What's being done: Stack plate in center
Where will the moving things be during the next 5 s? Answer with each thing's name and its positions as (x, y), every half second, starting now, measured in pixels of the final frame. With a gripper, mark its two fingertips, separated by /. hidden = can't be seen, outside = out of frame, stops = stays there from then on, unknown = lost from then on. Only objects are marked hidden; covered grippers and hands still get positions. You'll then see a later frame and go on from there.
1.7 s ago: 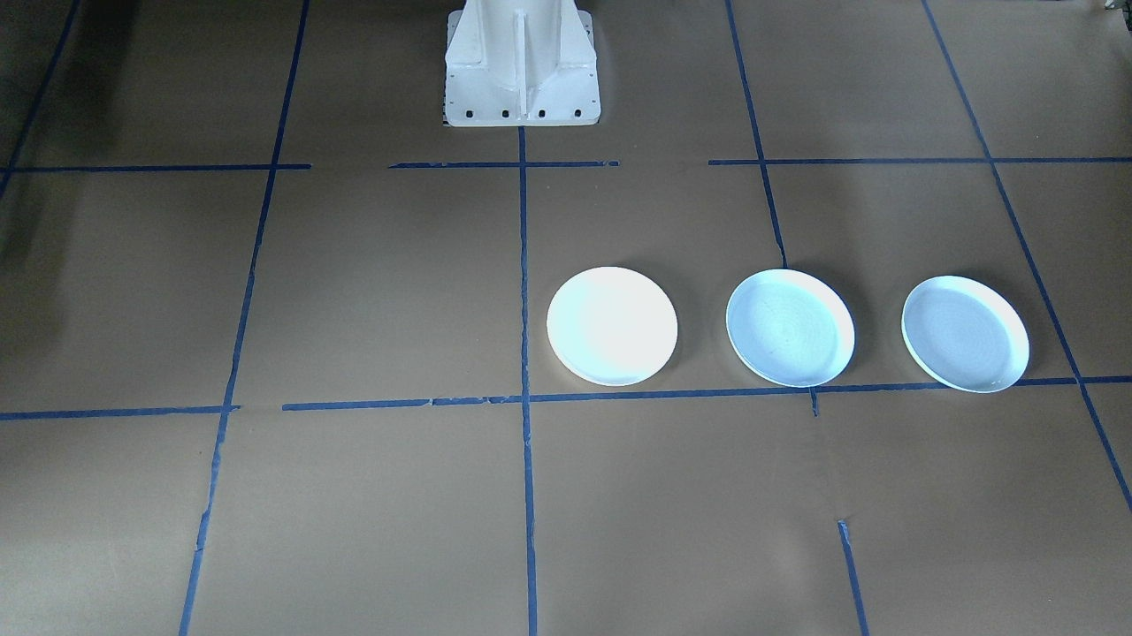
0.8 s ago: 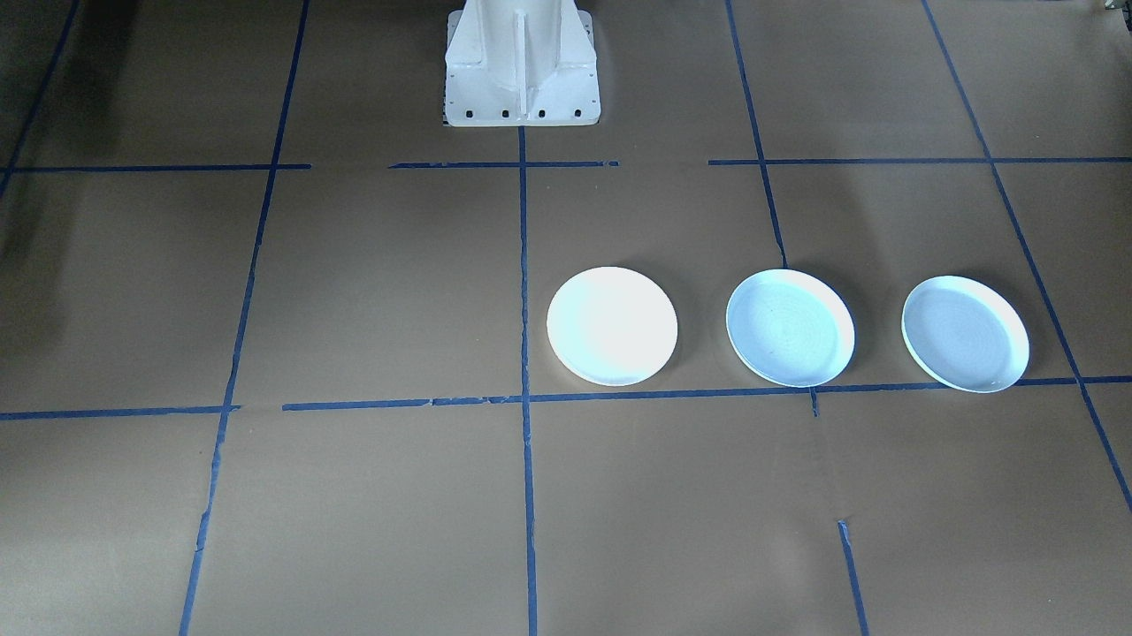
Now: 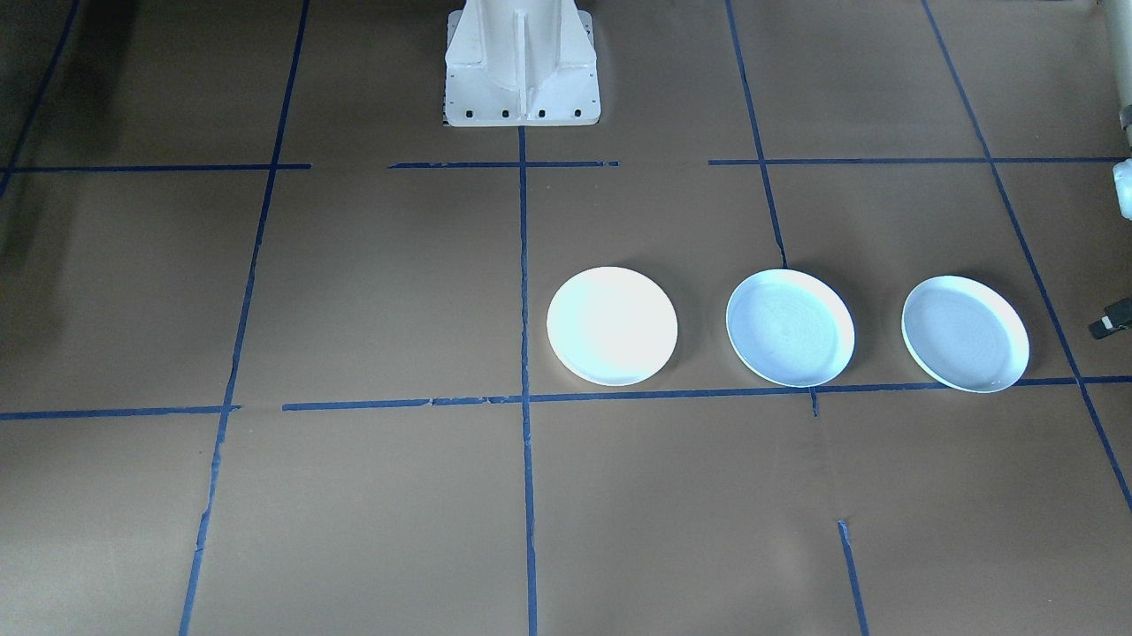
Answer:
light blue plate: (966, 334) (966, 334) (966, 334) (963, 335) (959, 337) (931, 331) (895, 322) (859, 313) (830, 320) (801, 327) (798, 325)
black gripper: (1091, 332)/(1100, 327) (1050, 338)/(1061, 330) (1008, 343)/(1022, 333) (1002, 343)/(1014, 335) (1007, 341)/(1016, 335) (981, 336)/(989, 331) (945, 329)/(954, 324) (910, 322)/(919, 318) (881, 323)/(890, 319) (853, 325)/(861, 320) (849, 322)/(858, 318)

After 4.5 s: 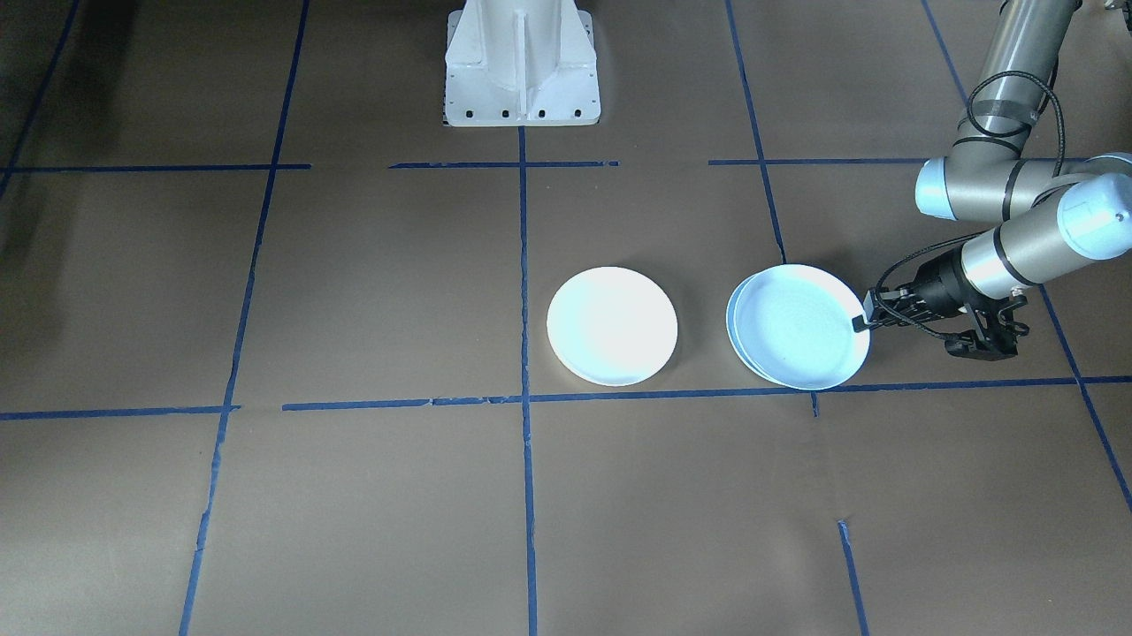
white plate: (612, 325) (612, 325) (612, 325) (612, 325) (612, 325) (612, 325) (612, 325) (612, 325) (610, 326) (614, 330) (634, 340)
black gripper: (853, 325)/(861, 320) (849, 322)/(858, 318) (846, 319)/(854, 316) (833, 315)/(844, 309) (799, 311)/(811, 302) (741, 309)/(752, 300) (682, 308)/(693, 298) (640, 308)/(650, 298) (648, 311)/(656, 304) (660, 316)/(667, 310) (686, 326)/(693, 321)

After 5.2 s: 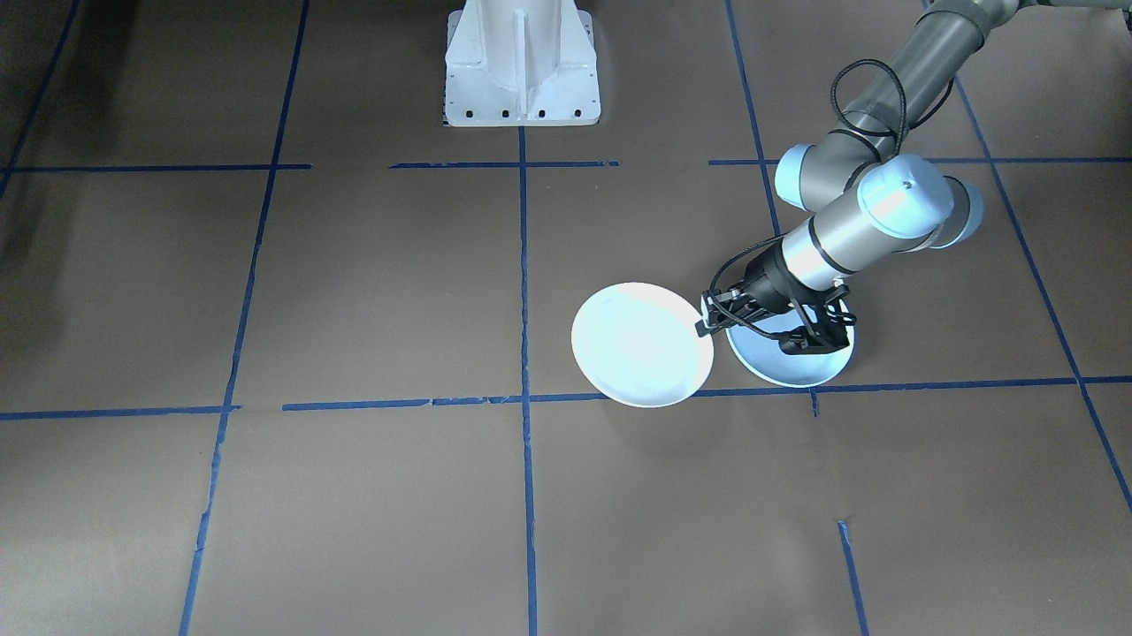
white plate: (642, 345) (749, 345) (776, 337) (792, 328) (802, 322) (800, 322) (791, 324) stops
black gripper: (697, 330)/(704, 325) (805, 332)/(813, 327) (833, 326)/(840, 321) (849, 319)/(856, 315) (859, 314)/(866, 311) (856, 314)/(865, 309) (850, 313)/(861, 305) (955, 308)/(965, 299) (1068, 302)/(1079, 293) outside outside

